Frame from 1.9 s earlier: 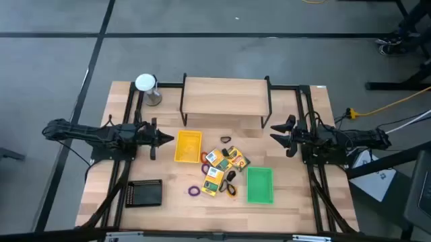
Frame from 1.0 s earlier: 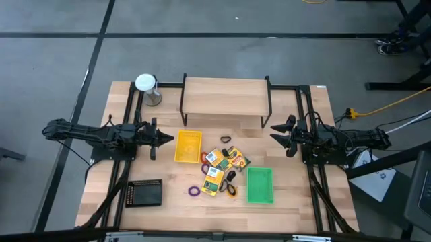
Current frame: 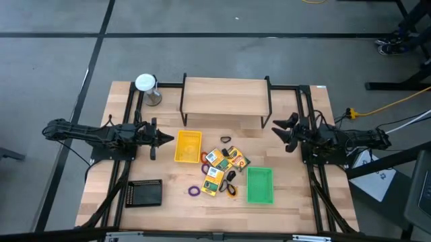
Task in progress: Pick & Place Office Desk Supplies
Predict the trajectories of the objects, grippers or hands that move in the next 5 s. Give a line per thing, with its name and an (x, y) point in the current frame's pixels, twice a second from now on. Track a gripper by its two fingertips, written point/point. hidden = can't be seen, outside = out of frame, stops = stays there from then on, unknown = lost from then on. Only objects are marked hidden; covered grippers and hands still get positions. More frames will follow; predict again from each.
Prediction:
robot's left gripper: (174, 141)/(174, 141) (174, 141)/(174, 141) (174, 139)/(174, 140) (151, 113)/(151, 113) (129, 106)/(128, 106) (131, 105)/(130, 106) (146, 112)/(145, 112) (176, 112)/(177, 123) (208, 145)/(208, 157) (219, 185)/(217, 197) (212, 198)/(210, 210)
robot's right gripper: (272, 127)/(273, 121) (278, 116)/(276, 117) (289, 103)/(284, 103) (274, 94)/(274, 91) (267, 93)/(269, 88) (267, 93)/(269, 89) (267, 92)/(268, 89) (267, 94)/(266, 91) (264, 106)/(262, 101) (263, 121)/(258, 115) (260, 124)/(256, 118)

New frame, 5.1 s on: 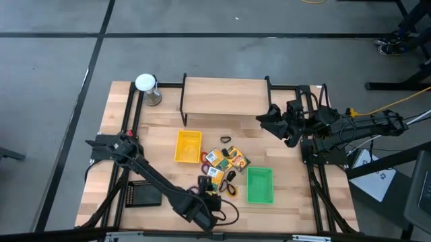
yellow crayon box: (213, 181) (213, 180) (213, 180) (213, 180) (217, 182) (203, 191) (161, 198) hidden hidden hidden hidden
robot's left gripper: (211, 198)/(210, 210) (209, 195)/(207, 206) (207, 187)/(207, 196) (208, 187)/(208, 187) (213, 182)/(213, 182) (200, 186)/(200, 186) (152, 197)/(152, 197) (126, 203)/(127, 203) (124, 199)/(124, 199) (130, 198)/(131, 198) (135, 190)/(135, 190)
robot's right gripper: (260, 124)/(256, 118) (258, 125)/(255, 119) (258, 125)/(254, 119) (257, 125)/(254, 119) (257, 125)/(254, 118) (257, 125)/(254, 118) (257, 125)/(254, 118) (252, 126)/(250, 120) (248, 128)/(246, 122) stops

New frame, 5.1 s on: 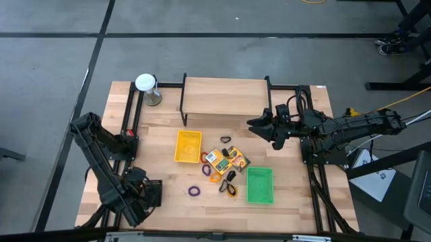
black mesh basket: (144, 193) (144, 193) (144, 193) (144, 190) (143, 184) stops
robot's left gripper: (136, 192)/(136, 192) (132, 193)/(132, 193) (133, 194)/(133, 194) (139, 190)/(140, 190) (149, 184)/(154, 186) (179, 169)/(186, 173) (218, 148)/(225, 156) (225, 154)/(229, 164) (228, 158)/(231, 169) (222, 155)/(226, 165) (221, 155)/(224, 165)
robot's right gripper: (248, 128)/(246, 122) (248, 128)/(246, 122) (248, 128)/(246, 122) (248, 128)/(246, 122) (248, 128)/(246, 122) (250, 126)/(247, 121) (251, 122)/(248, 117) (276, 109)/(273, 103) (298, 107)/(294, 101) (294, 110)/(291, 105) (292, 109)/(289, 106)

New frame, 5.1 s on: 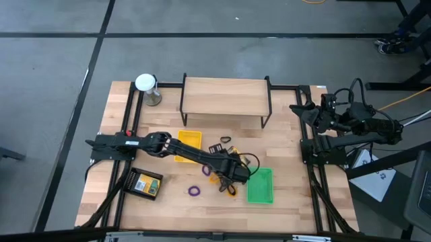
robot's left gripper: (220, 157)/(224, 167) (219, 157)/(222, 167) (221, 154)/(225, 165) (218, 170)/(222, 181) (220, 172)/(224, 183) (217, 173)/(219, 184) (221, 163)/(224, 173) (223, 164)/(224, 170) (225, 169)/(225, 170) (227, 153)/(227, 154) (206, 142)/(206, 142)
robot's right gripper: (292, 110)/(289, 106) (291, 110)/(289, 107) (289, 111)/(287, 109) (282, 117)/(283, 117) (274, 120)/(276, 121) (271, 125)/(272, 125) (271, 126)/(272, 126) (271, 126)/(272, 126) (270, 126)/(272, 125) (271, 124)/(271, 121) (269, 124)/(270, 121)

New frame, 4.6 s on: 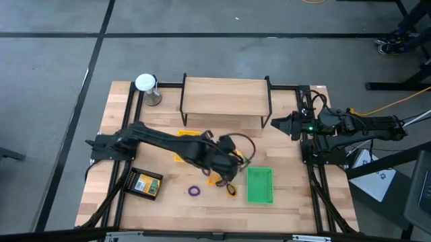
yellow crayon box: hidden hidden (173, 160) (155, 179) (152, 181) (153, 167) (153, 154) (164, 160) (165, 175) (152, 187) (151, 188)
robot's left gripper: (227, 149)/(227, 149) (198, 142)/(198, 142) (167, 156)/(167, 156) (152, 176)/(152, 176) (150, 181)/(150, 181) (144, 171)/(144, 171) (144, 154)/(144, 154) (169, 158)/(169, 158) (156, 176)/(156, 176) (144, 186)/(144, 186) (142, 187)/(142, 187)
robot's right gripper: (270, 124)/(271, 121) (269, 124)/(270, 121) (264, 126)/(266, 123) (258, 126)/(261, 124) (253, 127)/(255, 125) (252, 122)/(254, 120) (253, 119)/(254, 117) (253, 119)/(254, 117) (252, 120)/(254, 119) (251, 121)/(252, 120) (245, 127)/(247, 126)

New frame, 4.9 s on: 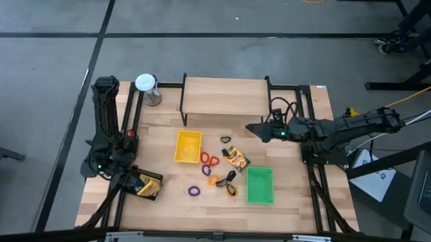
yellow crayon box: (149, 188) (159, 188) (171, 183) (180, 170) (163, 169) (141, 170) (135, 174) hidden hidden (133, 178) hidden
robot's left gripper: (142, 186)/(142, 186) (141, 189)/(141, 189) (172, 185)/(172, 185) (176, 166)/(176, 166) (159, 163)/(159, 163) (141, 172)/(141, 172) (134, 179)/(134, 179) (128, 183)/(128, 183) (128, 184)/(128, 184) (122, 180)/(122, 180) (129, 182)/(129, 182)

